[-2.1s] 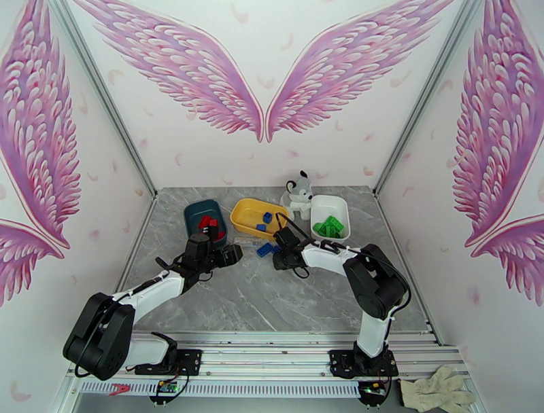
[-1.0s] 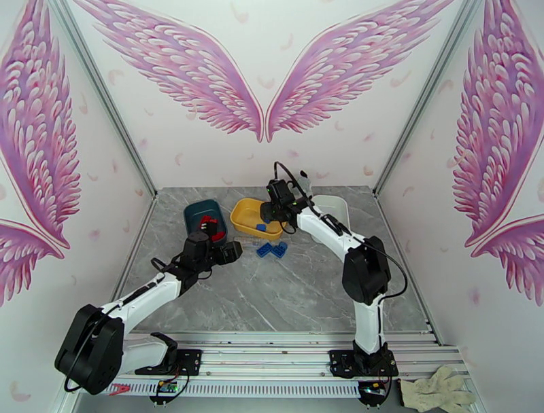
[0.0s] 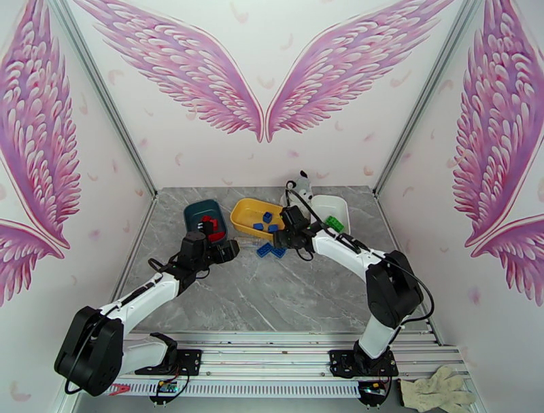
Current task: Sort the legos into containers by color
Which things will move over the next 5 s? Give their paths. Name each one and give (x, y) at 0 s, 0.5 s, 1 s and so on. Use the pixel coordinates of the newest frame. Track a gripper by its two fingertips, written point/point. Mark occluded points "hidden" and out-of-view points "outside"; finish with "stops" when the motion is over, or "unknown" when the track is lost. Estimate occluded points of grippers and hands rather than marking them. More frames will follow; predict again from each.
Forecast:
small blue lego brick: hidden (282, 246) (282, 246) hidden hidden hidden hidden (277, 221) (274, 227) (274, 228) hidden
left gripper: (234, 242)/(238, 252) (234, 242)/(238, 252) (234, 242)/(238, 252) (234, 242)/(238, 252) (234, 242)/(238, 252) (239, 247)/(243, 256) (251, 250)/(252, 260) (248, 248)/(250, 258) (241, 245)/(244, 255) (236, 243)/(240, 253) (233, 242)/(237, 252)
right gripper: (275, 235)/(276, 247) (280, 236)/(280, 247) (282, 238)/(283, 249) (282, 239)/(283, 249) (281, 240)/(281, 248) (285, 243)/(285, 251) (284, 235)/(284, 243) (275, 215)/(276, 224) (272, 231)/(273, 244) (268, 241)/(270, 254) (264, 246)/(267, 259)

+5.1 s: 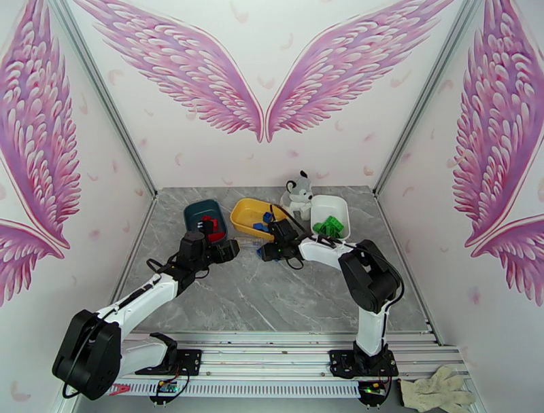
blue lego brick: (276, 253) hidden hidden hidden (259, 216) (241, 218) stops
left gripper: (233, 241)/(237, 252) (233, 241)/(237, 252) (239, 248)/(242, 258) (245, 250)/(246, 260) (249, 250)/(249, 261) (249, 250)/(248, 261) (259, 256)/(256, 267) (266, 257)/(264, 267) (266, 249)/(271, 258) stops
right gripper: (264, 246)/(266, 260) (261, 252)/(266, 263) (267, 257)/(269, 264) (263, 231)/(265, 238) (259, 211)/(262, 220) (264, 221)/(266, 234) (282, 242)/(281, 255) (286, 239)/(284, 252) (289, 238)/(287, 251) stops

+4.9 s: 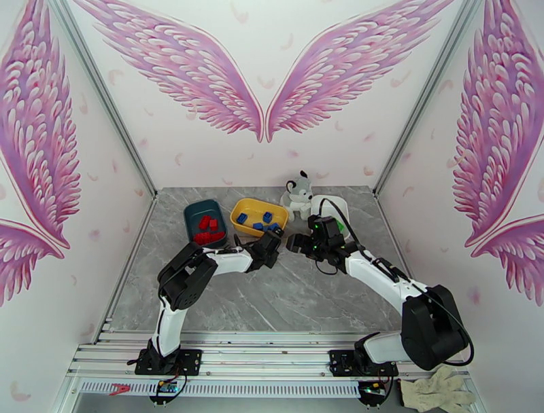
left gripper: (264, 252)/(271, 257) (267, 250)/(274, 255) (257, 226)/(265, 230) (249, 215)/(261, 219) (227, 223)/(248, 225) (175, 236)/(209, 232) (153, 247)/(189, 239) (155, 250)/(188, 242) (157, 245)/(190, 239) stops
right gripper: (291, 236)/(288, 249) (293, 236)/(290, 249) (294, 236)/(291, 249) (295, 236)/(292, 249) (302, 238)/(307, 248) (316, 245)/(342, 249) (319, 245)/(352, 245) (318, 242)/(352, 241) stops

